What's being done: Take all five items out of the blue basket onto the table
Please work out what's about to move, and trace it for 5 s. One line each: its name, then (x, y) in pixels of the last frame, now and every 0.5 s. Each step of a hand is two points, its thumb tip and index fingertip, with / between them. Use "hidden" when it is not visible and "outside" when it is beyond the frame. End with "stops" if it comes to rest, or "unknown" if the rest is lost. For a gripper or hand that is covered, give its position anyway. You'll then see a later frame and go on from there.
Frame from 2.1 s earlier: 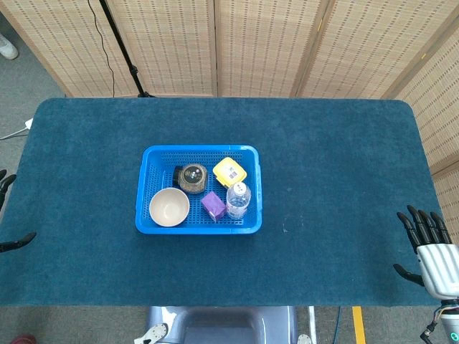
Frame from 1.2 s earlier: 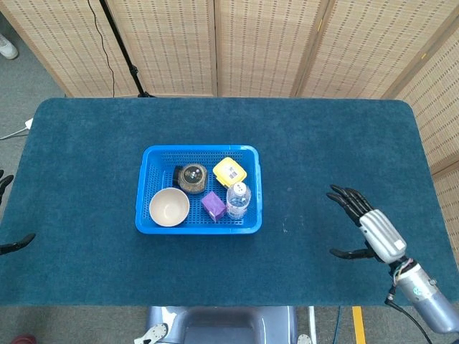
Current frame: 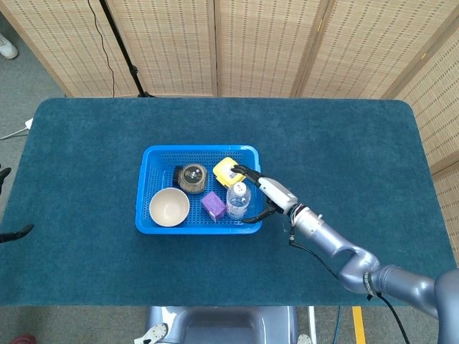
clear water bottle: (238, 201) (236, 198) (245, 173) (298, 160) (306, 186) (308, 195) stops
left robot hand: (34, 225)/(11, 168) (33, 224)/(9, 168) (35, 226)/(13, 170) (39, 231)/(19, 174) (45, 231)/(29, 175) (79, 223)/(78, 167) (121, 224)/(139, 174) (159, 222)/(187, 182) (192, 217)/(219, 185) (210, 218)/(227, 195) (209, 215)/(225, 194)
right robot hand: (241, 221)/(231, 169) (222, 207)/(223, 186) (228, 181)/(232, 163) (280, 166)/(285, 150) (291, 189)/(289, 144) (321, 205)/(321, 150) (359, 231)/(365, 175) (373, 242)/(384, 187) (380, 238)/(393, 184) (382, 236)/(398, 181) (382, 236)/(398, 181)

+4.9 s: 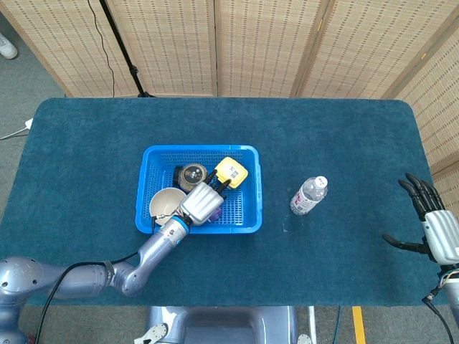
small purple box: (210, 207) (211, 199) (159, 166) (82, 167) (109, 178) (116, 178) stops
left robot hand: (211, 218)/(226, 196) (201, 206)/(219, 186) (148, 177)/(158, 153) (77, 179)/(80, 156) (96, 195)/(101, 153) (123, 199)/(133, 153) (162, 201)/(179, 157) (194, 209)/(217, 169) (195, 202)/(212, 162) stops
right robot hand: (382, 235)/(398, 181) (382, 238)/(398, 183) (377, 242)/(392, 186) (370, 247)/(381, 191) (370, 245)/(380, 190) (371, 245)/(380, 190) (372, 244)/(382, 189) (373, 242)/(384, 187) stops

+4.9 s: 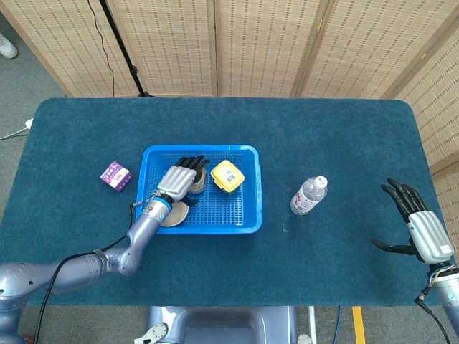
round jar with black lid: (190, 178) (191, 180) (191, 167) (132, 146) (93, 164) (94, 197) (94, 223) (93, 228) stops
left robot hand: (198, 201)/(209, 161) (194, 196)/(206, 166) (198, 184)/(206, 152) (143, 164)/(143, 129) (104, 181)/(104, 147) (100, 206)/(106, 158) (129, 205)/(141, 169) (167, 200)/(176, 180) (175, 196)/(182, 181) (179, 197)/(186, 183) (182, 197)/(187, 186)
right robot hand: (372, 240)/(381, 185) (371, 240)/(381, 185) (370, 242)/(380, 187) (368, 244)/(378, 189) stops

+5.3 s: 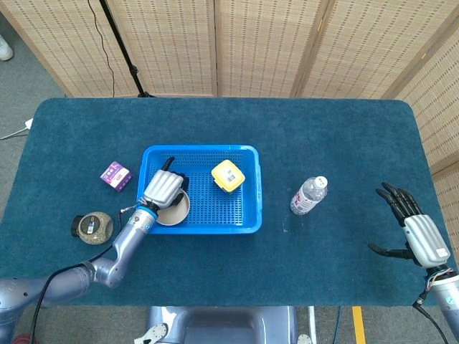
beige bowl: (171, 206) (173, 204) (175, 193) (130, 169) (89, 168) (89, 185) (89, 194) (95, 193) stops
left robot hand: (182, 195)/(186, 189) (182, 192)/(186, 187) (179, 182)/(184, 176) (131, 159)/(134, 150) (90, 160)/(89, 136) (92, 180)/(87, 132) (89, 188)/(82, 138) (81, 200)/(71, 147) (79, 201)/(68, 148) (60, 204)/(38, 147) (53, 210)/(28, 152)
right robot hand: (368, 244)/(376, 190) (367, 246)/(375, 191) (367, 247)/(375, 191) (365, 250)/(371, 194) (362, 252)/(367, 197) (362, 248)/(365, 193) (362, 240)/(362, 183) (349, 237)/(342, 180) (321, 233)/(306, 176) (257, 215)/(239, 160) (214, 210)/(195, 161)

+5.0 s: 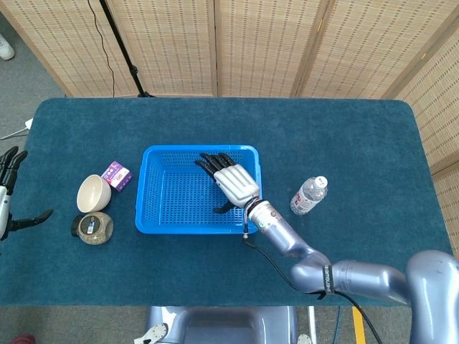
green tub with yellow lid: hidden (228, 176) (228, 176) (227, 178) (222, 174) (254, 147) (321, 125) (351, 134) (348, 160) (336, 174) (333, 179)
left robot hand: (53, 210)/(28, 152) (54, 213)/(30, 154) (55, 214)/(31, 155) (60, 215)/(37, 158) (74, 217)/(53, 163) (71, 223)/(55, 167) (66, 227)/(52, 169) (67, 228)/(53, 170) (68, 229)/(55, 171) (67, 232)/(56, 175) (63, 241)/(54, 185)
right robot hand: (214, 210)/(195, 161) (220, 211)/(195, 172) (229, 202)/(201, 169) (232, 197)/(207, 168) (229, 192)/(203, 162) (261, 168)/(239, 128) (323, 145)/(311, 100) (349, 152)/(342, 111) (347, 176)/(339, 139) (339, 186)/(327, 142) (359, 203)/(355, 153)

